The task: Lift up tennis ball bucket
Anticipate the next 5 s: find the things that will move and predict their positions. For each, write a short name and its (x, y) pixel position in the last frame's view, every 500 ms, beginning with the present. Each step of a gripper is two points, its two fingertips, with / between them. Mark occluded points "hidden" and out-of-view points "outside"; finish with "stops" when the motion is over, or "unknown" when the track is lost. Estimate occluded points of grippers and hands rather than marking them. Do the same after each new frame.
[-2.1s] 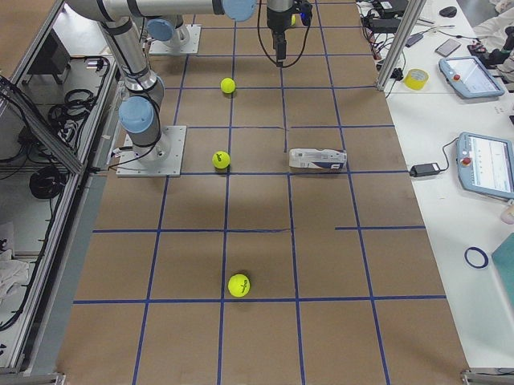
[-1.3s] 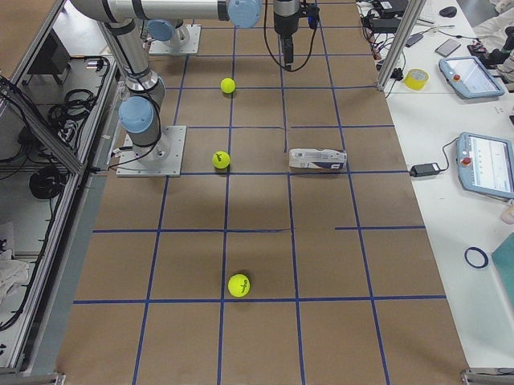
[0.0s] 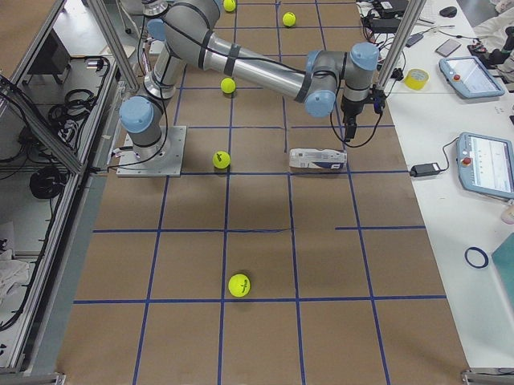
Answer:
clear tennis ball can with white label: (317, 159) (317, 159) (317, 159) (317, 159) (317, 159) (317, 159) (317, 160) (317, 161) (316, 153) (315, 137) (314, 120)
robot's right gripper: (345, 124)/(346, 142) (343, 142)/(343, 160) (340, 146)/(340, 163) (339, 148)/(339, 165) (335, 152)/(336, 168) (334, 153)/(334, 170) (333, 154)/(333, 170) (332, 156)/(333, 171) (332, 158)/(333, 170) (335, 149)/(338, 158) (331, 117)/(337, 124)

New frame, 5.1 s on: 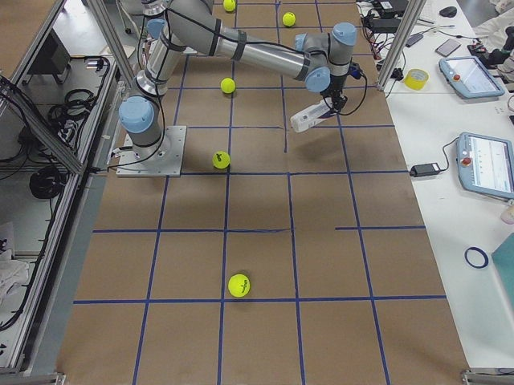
clear tennis ball can with white label: (314, 115) (307, 102) (300, 89) (294, 80) (291, 76) (287, 71) (281, 67) (277, 63) stops
robot's right gripper: (327, 109)/(333, 115) (313, 85)/(321, 90) (302, 76)/(311, 79) (291, 67)/(301, 68) (287, 63)/(296, 63) (282, 63)/(291, 63) (275, 49)/(288, 51) (280, 53)/(297, 55) (297, 60)/(314, 64) (312, 72)/(331, 78) (317, 66)/(335, 74)

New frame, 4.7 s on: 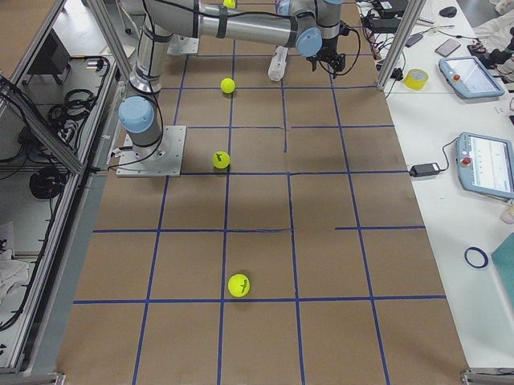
clear tennis ball can with white label: (279, 62) (278, 61) (278, 61) (278, 61) (278, 61) (277, 63) (279, 61) (283, 53) (286, 46) (294, 46) (299, 49)
robot's left gripper: outside (278, 3)/(275, 8) (284, 23)/(282, 26) (283, 35)/(283, 38) (283, 43)/(284, 43) (281, 45)/(282, 44) (279, 44)/(280, 44) (282, 37)/(282, 37) (287, 15)/(288, 15) (297, 18)/(297, 19) (294, 33)/(294, 33)
robot's right gripper: (315, 71)/(334, 78) (319, 64)/(335, 74) (320, 61)/(333, 73) (310, 61)/(321, 75) (301, 62)/(307, 76) (296, 60)/(300, 75) (293, 51)/(295, 66) (292, 51)/(295, 66) (288, 52)/(291, 67) (288, 51)/(290, 66) (287, 48)/(290, 63)

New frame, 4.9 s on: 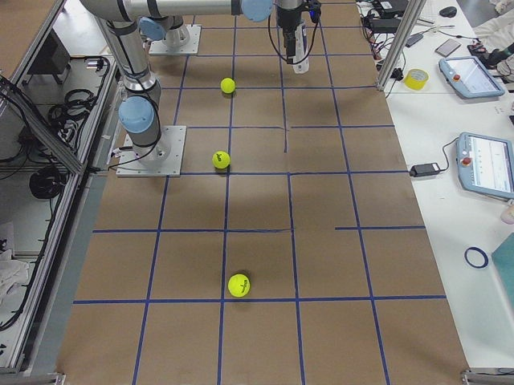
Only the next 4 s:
clear tennis ball can with white label: (300, 48) (296, 51) (292, 55) stops
robot's left gripper: (295, 29)/(295, 30) (292, 38)/(291, 38) (289, 41)/(289, 41) (289, 43)/(288, 44) (295, 31)/(288, 42) (300, 6)/(295, 19) (304, 5)/(303, 15) outside outside

